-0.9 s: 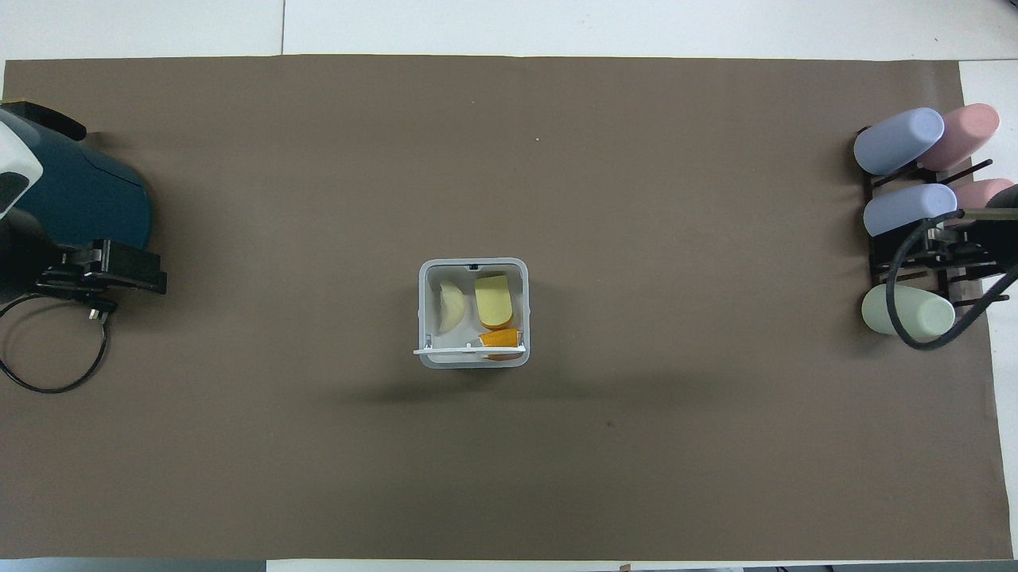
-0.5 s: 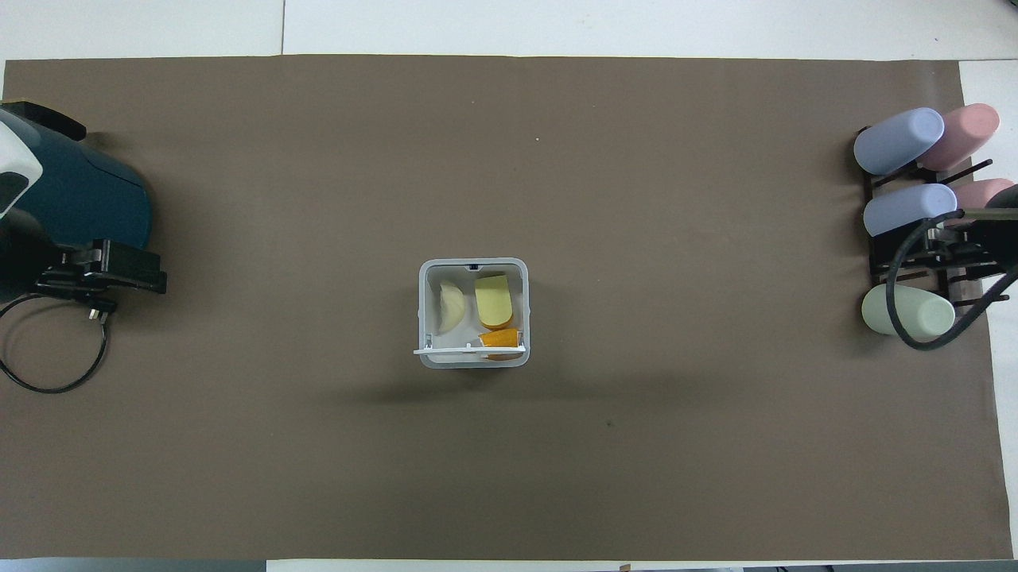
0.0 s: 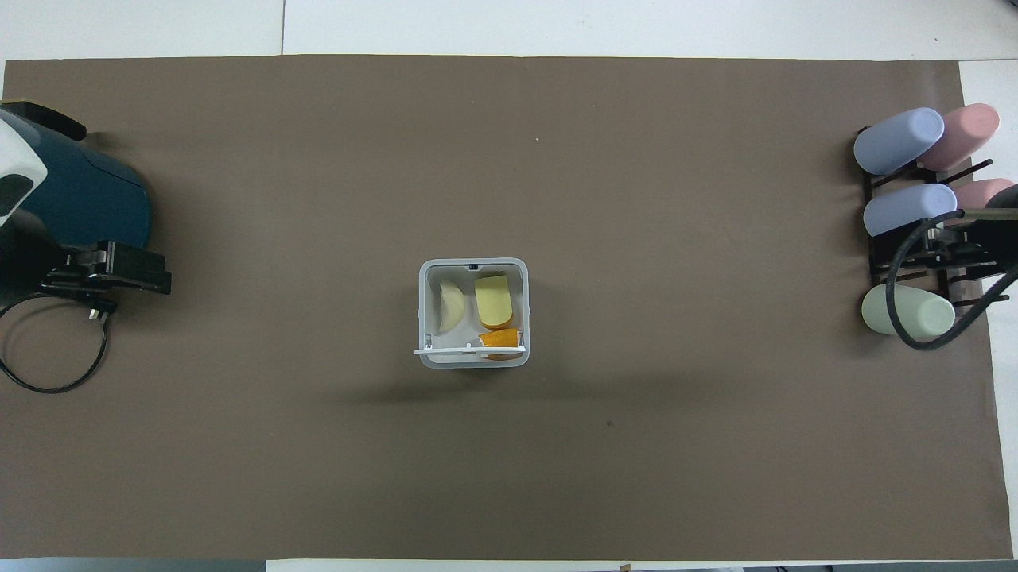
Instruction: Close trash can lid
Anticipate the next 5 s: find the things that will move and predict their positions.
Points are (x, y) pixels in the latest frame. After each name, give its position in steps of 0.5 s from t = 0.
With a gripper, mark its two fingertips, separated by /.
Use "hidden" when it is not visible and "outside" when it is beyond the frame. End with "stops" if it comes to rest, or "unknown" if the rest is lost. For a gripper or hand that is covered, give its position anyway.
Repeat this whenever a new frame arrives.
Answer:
white trash can lid: (471, 351) (471, 351) (471, 351) (471, 351) (471, 348) (473, 337) (474, 316) stops
left gripper: (167, 281)/(167, 286) (252, 294)/(252, 300) (395, 348)/(395, 355) (483, 383)/(483, 390) (480, 351)/(480, 357) (476, 328)/(476, 335) (477, 297)/(477, 304) (479, 292)/(479, 299) (481, 293)/(481, 299) (482, 293)/(482, 300) (474, 284)/(474, 290)

